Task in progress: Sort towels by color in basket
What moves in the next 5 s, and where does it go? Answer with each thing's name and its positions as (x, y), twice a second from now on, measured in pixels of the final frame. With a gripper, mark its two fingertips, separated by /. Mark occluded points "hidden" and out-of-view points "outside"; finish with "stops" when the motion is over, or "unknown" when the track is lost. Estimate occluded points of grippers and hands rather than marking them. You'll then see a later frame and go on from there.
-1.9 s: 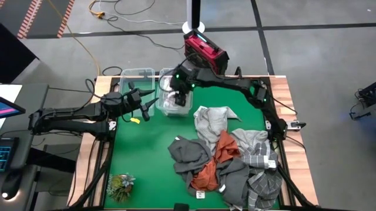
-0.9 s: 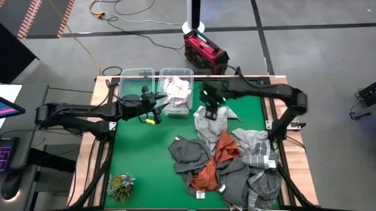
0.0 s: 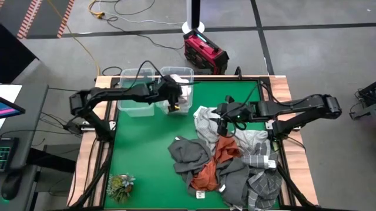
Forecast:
clear plastic basket: (176, 91) (176, 88) (174, 92) (173, 96) (173, 96) (173, 96) (173, 99) stops
pinkish white towel: (177, 91) (177, 88) (176, 93) (175, 97) (175, 98) (175, 98) (174, 101) stops
robot's left gripper: (178, 88)/(180, 94) (175, 100)/(175, 101) (175, 110)/(175, 110) (174, 88)/(174, 88) (175, 81)/(175, 81) (174, 96)/(174, 96) (172, 89)/(173, 97) (173, 86)/(175, 97) (183, 105)/(184, 117) (182, 113)/(183, 125) (177, 107)/(179, 119)
robot's right gripper: (209, 119)/(211, 113) (210, 120)/(211, 113) (208, 119)/(210, 112) (208, 119)/(210, 112) (208, 119)/(210, 112) (208, 120)/(210, 113) (208, 120)/(210, 113) (209, 119)/(210, 112) (213, 113)/(216, 107) (219, 118)/(223, 112) (215, 115)/(216, 115)

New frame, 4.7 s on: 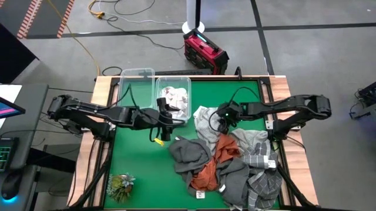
light grey striped towel: (214, 120) (211, 117) (208, 115) (206, 112) (207, 115) (206, 117) (194, 105) (180, 89) (175, 92) (175, 100) (175, 103)
robot's left gripper: (180, 110)/(182, 122) (178, 105)/(181, 117) (188, 102)/(191, 115) (201, 99)/(203, 111) (209, 107)/(209, 114) (207, 112)/(207, 113) (201, 109)/(201, 110) (176, 83)/(177, 84) (173, 81)/(173, 82) (177, 95)/(178, 96) (179, 108)/(179, 109)
robot's right gripper: (218, 121)/(220, 117) (211, 108)/(212, 108) (206, 103)/(206, 102) (205, 106)/(205, 105) (205, 110)/(205, 109) (205, 115)/(205, 113) (206, 118)/(207, 112) (211, 113)/(213, 103) stops

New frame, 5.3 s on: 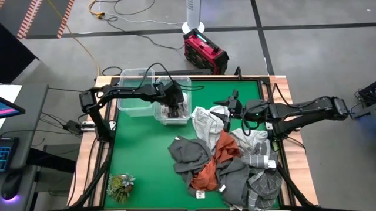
white towel: (209, 125) (209, 125) (209, 125) (209, 125) (209, 125) (209, 125) (206, 123) (205, 108) (205, 111) (206, 115) (196, 106)
light grey towel: (210, 127) (210, 127) (210, 127) (210, 127) (210, 127) (210, 127) (208, 125) (208, 112) (208, 115) (208, 120) (208, 121)
robot's left gripper: (179, 105)/(179, 109) (177, 96)/(178, 106) (175, 94)/(177, 104) (180, 95)/(181, 106) (180, 95)/(182, 106) (180, 96)/(182, 107) (180, 95)/(182, 107) (180, 96)/(181, 107) (192, 101)/(193, 113) (201, 101)/(201, 111) (198, 99)/(198, 99)
robot's right gripper: (210, 112)/(213, 103) (207, 112)/(210, 104) (204, 116)/(207, 109) (202, 114)/(202, 113) (203, 114)/(204, 112) (201, 119)/(203, 112) (200, 116)/(200, 116) (205, 102)/(205, 101) (207, 105)/(208, 104) (207, 111)/(207, 110) (212, 108)/(215, 102)

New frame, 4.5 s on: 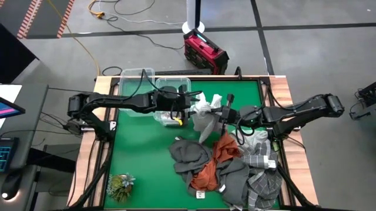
white towel: (206, 115) (196, 106) (186, 98) (178, 90) (175, 89) (172, 85) (170, 77) (172, 76) (179, 91) (178, 94) (180, 100)
robot's left gripper: (201, 101)/(201, 111) (198, 99)/(198, 99) (186, 87)/(186, 87) (170, 69)/(170, 69) (161, 71)/(161, 71) (155, 73)/(155, 73) (153, 60)/(153, 60) (163, 68)/(163, 68) (177, 84)/(177, 84) (174, 90)/(174, 90) (177, 97)/(177, 97)
robot's right gripper: (207, 111)/(207, 110) (212, 108)/(215, 102) (227, 101)/(232, 95) (225, 101)/(230, 95) (224, 102)/(229, 96) stops

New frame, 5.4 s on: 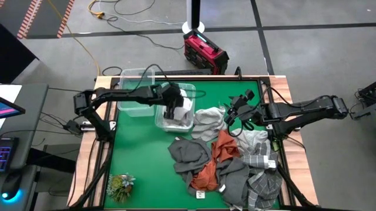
clear plastic basket: (176, 107) (174, 102) (173, 96) (172, 92) (172, 92) (171, 94) (171, 94) (171, 95) (171, 100) stops
light grey striped towel: (177, 111) (176, 105) (175, 99) (174, 95) (174, 95) (173, 97) (173, 97) (173, 98) (174, 103) stops
white towel: (181, 105) (179, 97) (177, 89) (176, 85) (176, 86) (174, 90) (174, 92) (174, 94) (173, 97) stops
robot's left gripper: (180, 102)/(180, 102) (170, 89)/(170, 89) (166, 74)/(166, 74) (168, 78)/(168, 78) (173, 86)/(173, 86) (170, 95)/(170, 95) (171, 96)/(171, 97) (168, 90)/(168, 97) (168, 87)/(168, 95) (165, 87)/(164, 93) (171, 89)/(171, 95)

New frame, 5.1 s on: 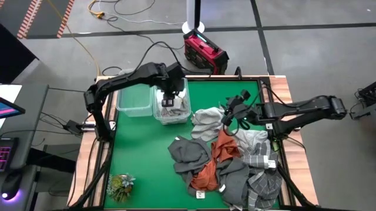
light grey towel: (209, 123) (209, 123) (209, 123) (209, 123) (207, 119) (206, 114) (206, 115) (206, 116) (204, 118) (200, 120) (200, 113)
robot's left gripper: (174, 90)/(174, 96) (177, 99)/(176, 104) (174, 86)/(175, 92) (172, 86)/(173, 91) (172, 84)/(172, 90) (187, 93)/(187, 99) (199, 95)/(199, 102) (203, 100)/(203, 110) (211, 101)/(209, 113) (212, 106)/(210, 114) (208, 104)/(208, 104)
robot's right gripper: (220, 105)/(225, 99) (220, 105)/(224, 99) (214, 113)/(218, 106) (206, 114)/(208, 108) (205, 114)/(205, 113) (207, 102)/(207, 102) (205, 102)/(205, 102) (206, 100)/(206, 100) (203, 107)/(203, 107) (202, 111)/(202, 110) (202, 115)/(203, 111)

